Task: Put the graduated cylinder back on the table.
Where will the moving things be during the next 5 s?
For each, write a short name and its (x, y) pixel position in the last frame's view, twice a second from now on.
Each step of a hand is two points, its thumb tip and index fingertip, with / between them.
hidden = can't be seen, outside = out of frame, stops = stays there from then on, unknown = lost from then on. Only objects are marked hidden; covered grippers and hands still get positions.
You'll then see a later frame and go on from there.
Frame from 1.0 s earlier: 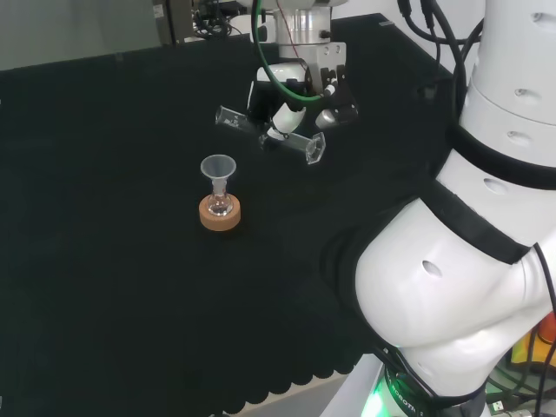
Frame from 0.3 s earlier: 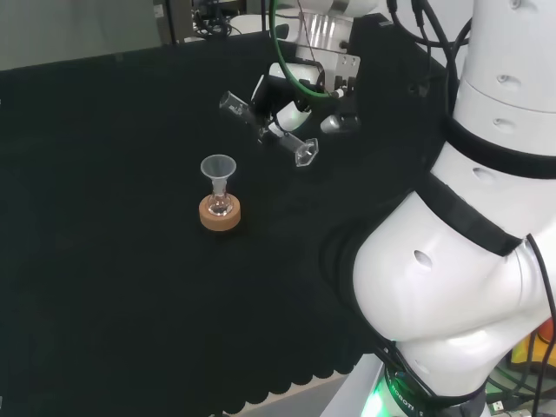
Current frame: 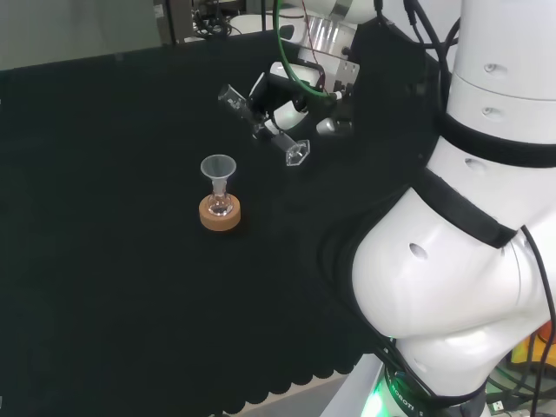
clear glass graduated cylinder: (262, 125) (255, 122) (241, 123) (238, 131) (236, 128) (236, 130) (238, 128) (239, 129) (240, 131) stops
white and black robot hand: (257, 134)/(248, 110) (249, 130)/(241, 107) (235, 131)/(227, 108) (231, 138)/(225, 113) (228, 136)/(224, 112) (229, 138)/(225, 114) (230, 136)/(227, 112) (231, 137)/(229, 113) (232, 139)/(230, 115) (233, 141)/(231, 118) (233, 143)/(231, 120)

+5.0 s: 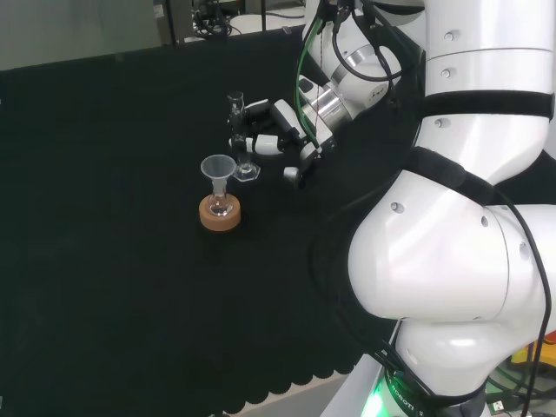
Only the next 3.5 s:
white and black robot hand: (233, 143)/(231, 120) (233, 143)/(230, 120) (232, 141)/(228, 118) (233, 138)/(227, 110) (234, 132)/(229, 99) (237, 122)/(235, 83) (251, 101)/(250, 54) (268, 86)/(267, 34)

